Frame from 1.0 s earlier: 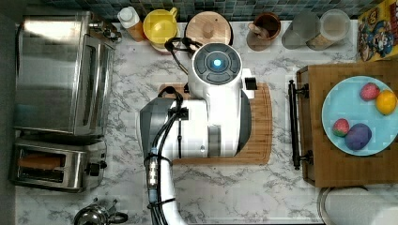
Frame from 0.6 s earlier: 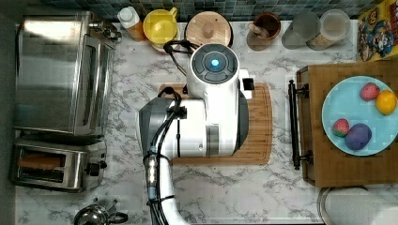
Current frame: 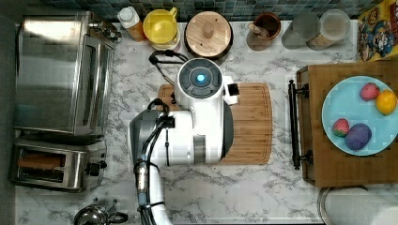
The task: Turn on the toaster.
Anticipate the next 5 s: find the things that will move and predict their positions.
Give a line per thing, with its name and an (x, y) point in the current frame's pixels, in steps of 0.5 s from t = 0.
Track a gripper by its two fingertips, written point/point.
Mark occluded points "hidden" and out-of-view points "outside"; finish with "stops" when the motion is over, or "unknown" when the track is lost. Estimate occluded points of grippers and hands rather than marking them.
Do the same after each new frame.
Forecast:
gripper: (195, 113)/(190, 110) (167, 121)/(161, 119) (142, 142)/(136, 141) (119, 171)/(113, 171) (101, 178)/(96, 178) (111, 167)/(105, 165) (109, 168)/(104, 167) (97, 169)/(91, 168) (103, 170)/(97, 170) (107, 167)/(102, 166) (107, 164)/(102, 163)

